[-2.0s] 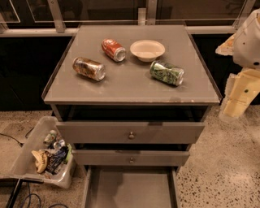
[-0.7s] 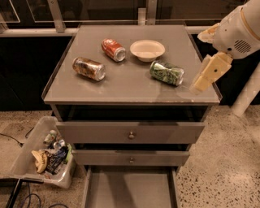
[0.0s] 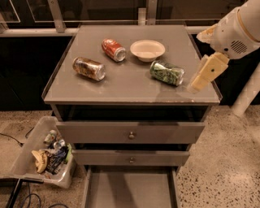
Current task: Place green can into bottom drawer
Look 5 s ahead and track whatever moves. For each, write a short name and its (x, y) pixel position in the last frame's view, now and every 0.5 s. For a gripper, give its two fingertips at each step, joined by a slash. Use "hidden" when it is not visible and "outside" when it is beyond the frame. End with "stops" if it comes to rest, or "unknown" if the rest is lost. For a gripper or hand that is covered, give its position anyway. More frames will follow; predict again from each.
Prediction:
robot gripper: (191, 89)/(198, 37) (183, 87)/(196, 38) (172, 82)/(190, 41) (165, 79)/(183, 41) (161, 81)/(178, 46) (158, 83)/(174, 51) (157, 84)/(172, 54) (157, 81)/(168, 58) (158, 78)/(167, 60) (159, 76)/(167, 61) (163, 76)/(171, 61)

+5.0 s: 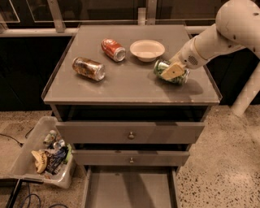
green can: (171, 72) (183, 73) (187, 86) (187, 106) (182, 126) (179, 129) (169, 139) (157, 152) (155, 154) (156, 155) (154, 159)
robot gripper: (163, 76)/(171, 61) (174, 78)/(182, 60) (178, 92)/(185, 73) (178, 112)/(185, 92) (173, 131)/(180, 110) (170, 134)/(177, 114) (159, 144)/(165, 124) (148, 157)/(154, 138) (147, 158)/(154, 141) (148, 158)/(155, 143) (146, 163)/(154, 148)

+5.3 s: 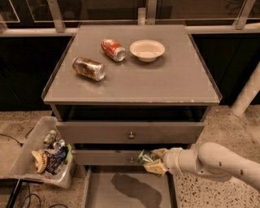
green can: (152, 162) (150, 172) (148, 178) (148, 179) (146, 181) (141, 184) (138, 185) (136, 186) (137, 187) stops
robot gripper: (145, 166)/(153, 152) (144, 176)/(151, 161) (142, 182)/(149, 168) (142, 183)/(149, 170) (141, 184)/(147, 171) (136, 188)/(142, 176) (132, 190)/(139, 178) (131, 191)/(138, 178) (132, 192)/(139, 180) stops

